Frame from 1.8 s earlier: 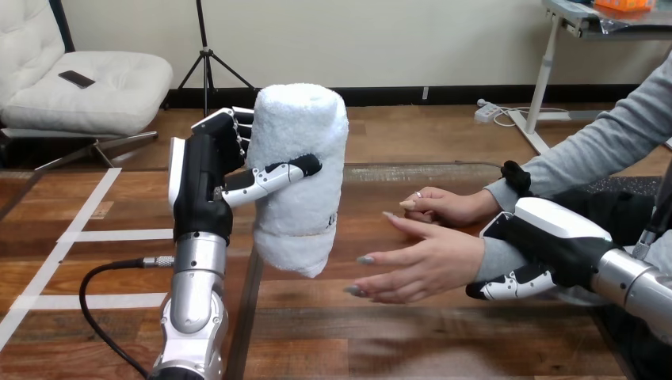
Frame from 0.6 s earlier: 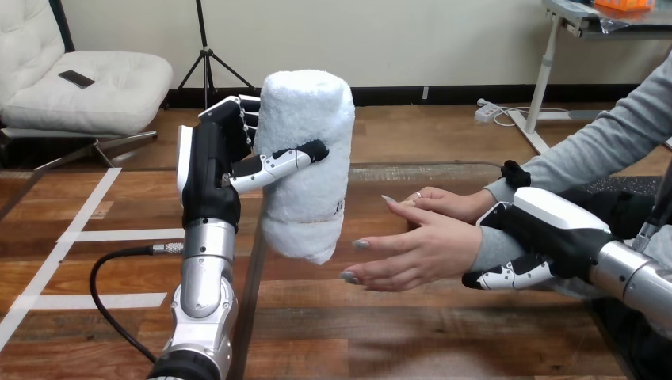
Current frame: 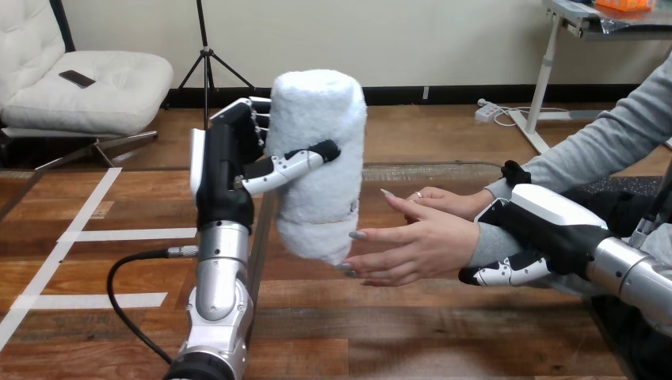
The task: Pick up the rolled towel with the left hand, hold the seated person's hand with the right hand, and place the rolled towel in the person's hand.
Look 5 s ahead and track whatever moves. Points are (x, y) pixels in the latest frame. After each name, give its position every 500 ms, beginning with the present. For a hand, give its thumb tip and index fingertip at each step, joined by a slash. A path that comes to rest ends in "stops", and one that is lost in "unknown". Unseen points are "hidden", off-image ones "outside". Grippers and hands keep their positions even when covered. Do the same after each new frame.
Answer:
rolled white towel: (318, 165) (332, 166) (345, 166) (350, 168) (345, 166) (343, 167) (347, 167) (350, 167) (351, 167) (357, 169) (357, 166)
left robot hand: (338, 149)/(287, 103) (352, 152)/(300, 104) (365, 153)/(312, 106) (370, 155)/(316, 107) (365, 153)/(312, 106) (363, 153)/(310, 106) (367, 153)/(313, 106) (370, 153)/(316, 106) (371, 153)/(317, 106) (374, 158)/(326, 108) (369, 145)/(329, 97)
right robot hand: (460, 275)/(478, 228) (457, 273)/(476, 226) (445, 265)/(465, 220) (437, 257)/(458, 212) (427, 248)/(449, 202) (423, 245)/(445, 199) (424, 246)/(446, 200) stops
human hand on the left: (381, 190)/(350, 234) (382, 189)/(353, 230) (380, 191)/(354, 219) (379, 187)/(350, 208) (375, 184)/(334, 202) (373, 184)/(329, 204) (374, 184)/(331, 204) (376, 184)/(335, 204) stops

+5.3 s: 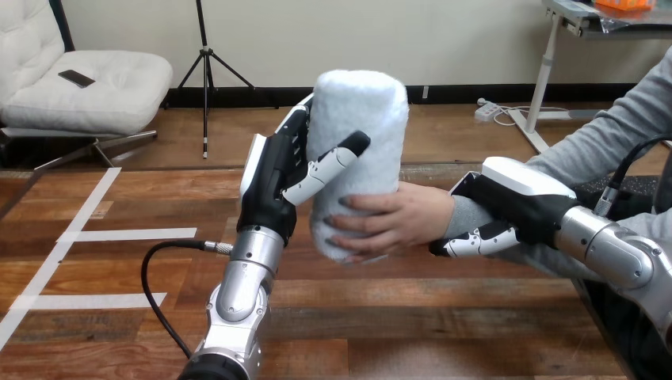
rolled white towel: (357, 165) (356, 166) (356, 169) (352, 181) (351, 185) (351, 186) (352, 185) (353, 188) (355, 192) (359, 196) (370, 202)
left robot hand: (366, 136)/(331, 90) (343, 123)/(319, 83) (324, 111)/(310, 77) (324, 110)/(311, 75) (319, 106)/(314, 72) (315, 104)/(318, 73) (310, 100)/(319, 69) (303, 104)/(312, 66) (285, 121)/(297, 70) (261, 146)/(278, 81) (236, 176)/(256, 98)
right robot hand: (429, 248)/(449, 202) (429, 254)/(448, 202) (427, 259)/(446, 202) (426, 261)/(441, 206) (424, 259)/(437, 204) (425, 247)/(435, 201) (428, 232)/(431, 193) (441, 205)/(438, 169) (455, 176)/(446, 135) (468, 153)/(449, 103) (487, 146)/(444, 86)
human hand on the left: (381, 183)/(339, 200) (381, 183)/(339, 202) (380, 185)/(337, 205) (378, 194)/(336, 218) (377, 196)/(336, 223) (377, 196)/(337, 223) (378, 196)/(338, 223) (380, 198)/(340, 228) (383, 201)/(342, 232) (387, 204)/(346, 235) (398, 210)/(358, 240)

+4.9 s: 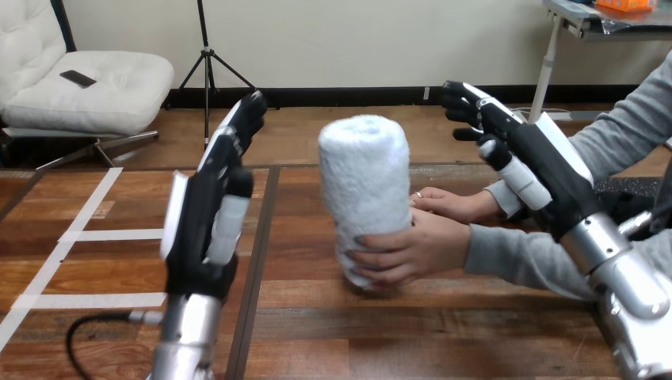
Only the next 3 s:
rolled white towel: (366, 202) (384, 205) (402, 209) stops
left robot hand: (242, 170)/(260, 93) (214, 201)/(237, 117) (187, 231)/(213, 141) (186, 246)/(214, 148) (200, 248)/(231, 140) stops
right robot hand: (482, 143)/(444, 85) (509, 157)/(445, 91) (535, 171)/(446, 96) (556, 199)/(443, 108) (562, 207)/(433, 108) (562, 215)/(427, 115) (562, 220)/(425, 122)
human hand on the left: (395, 209)/(355, 239) (409, 217)/(368, 242) (422, 224)/(382, 245) stops

